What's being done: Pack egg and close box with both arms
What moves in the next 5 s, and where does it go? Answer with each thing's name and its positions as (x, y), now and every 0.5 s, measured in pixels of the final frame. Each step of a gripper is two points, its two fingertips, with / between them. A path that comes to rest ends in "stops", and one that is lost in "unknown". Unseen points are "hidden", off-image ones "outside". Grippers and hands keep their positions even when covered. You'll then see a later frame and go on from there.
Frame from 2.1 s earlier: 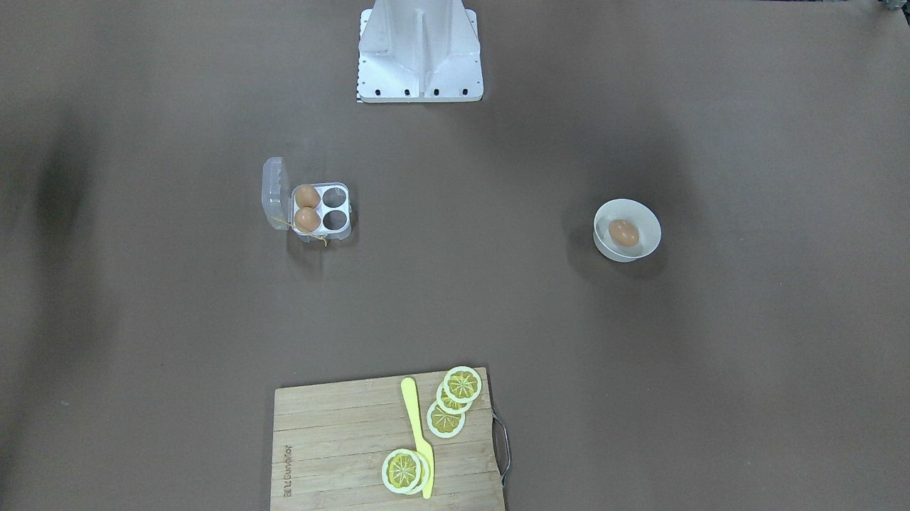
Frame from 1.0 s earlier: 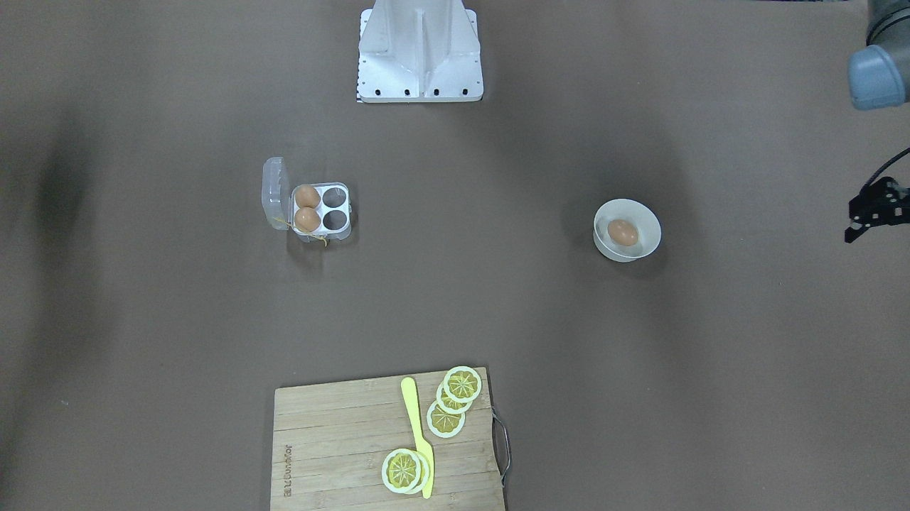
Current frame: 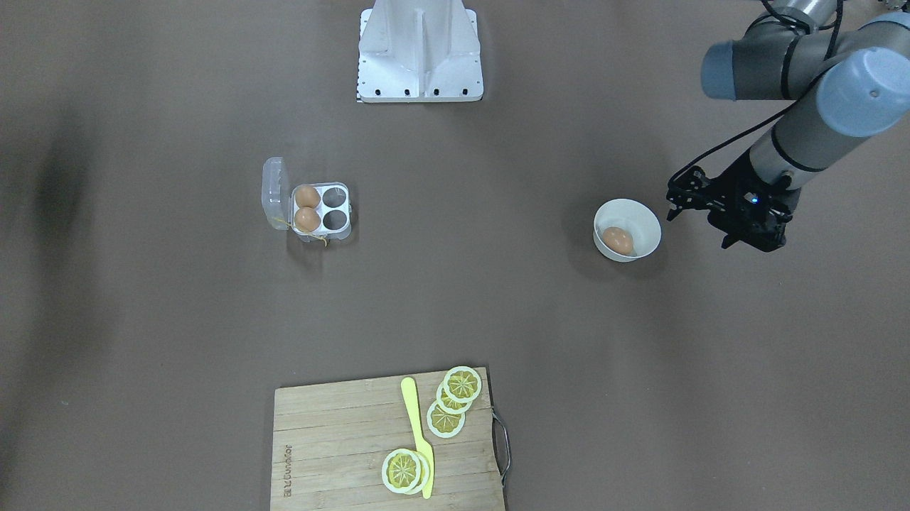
robot's left gripper: (726, 244)/(675, 218) (664, 231)/(624, 209) (649, 231)/(611, 211) (642, 238)/(608, 219) (640, 246)/(609, 229) (637, 247)/(607, 230) (629, 244)/(602, 227) stops

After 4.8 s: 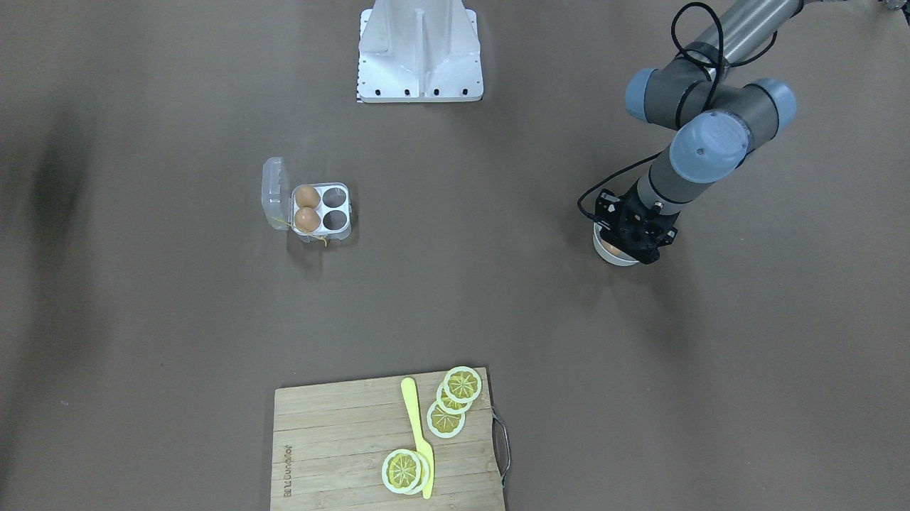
brown egg: (616, 243) (606, 239) (573, 236) (495, 231) (418, 227) (364, 221) (344, 219) (343, 224) (343, 230) (339, 225) (334, 217)
robot's left gripper: (626, 244)/(605, 231) (625, 240)/(604, 226) (595, 239)/(572, 225) (528, 238)/(503, 222) (433, 233)/(408, 217) (367, 222)/(342, 206) (356, 223)/(331, 209) (357, 228)/(332, 216) (358, 236)/(333, 225) (351, 228)/(327, 217) (347, 221)/(324, 210)

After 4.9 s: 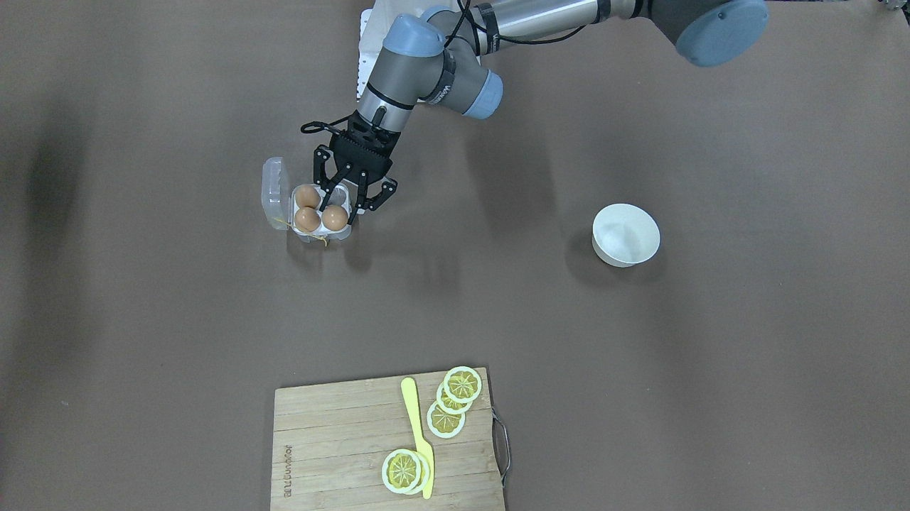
robot's left gripper: (348, 221)/(324, 210) (348, 217)/(317, 201) (355, 216)/(310, 191) (381, 235)/(334, 204) (514, 291)/(462, 256) (810, 317)/(751, 282) outside outside outside outside outside
robot's right gripper: outside outside outside outside outside outside (80, 195)/(16, 225) (221, 170)/(190, 195) (261, 165)/(248, 179) (293, 167)/(284, 177) (316, 171)/(306, 183)

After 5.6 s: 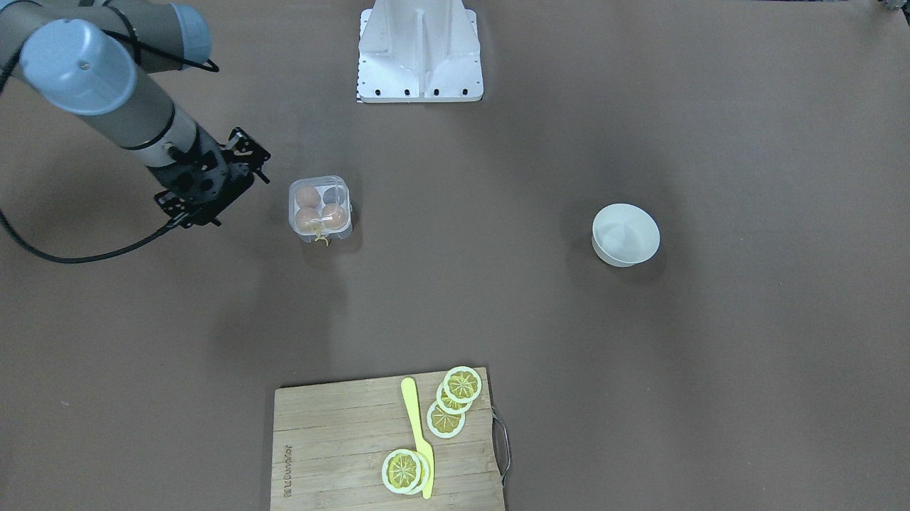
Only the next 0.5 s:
robot's right gripper: (260, 185)/(217, 222) (100, 230)/(32, 259)

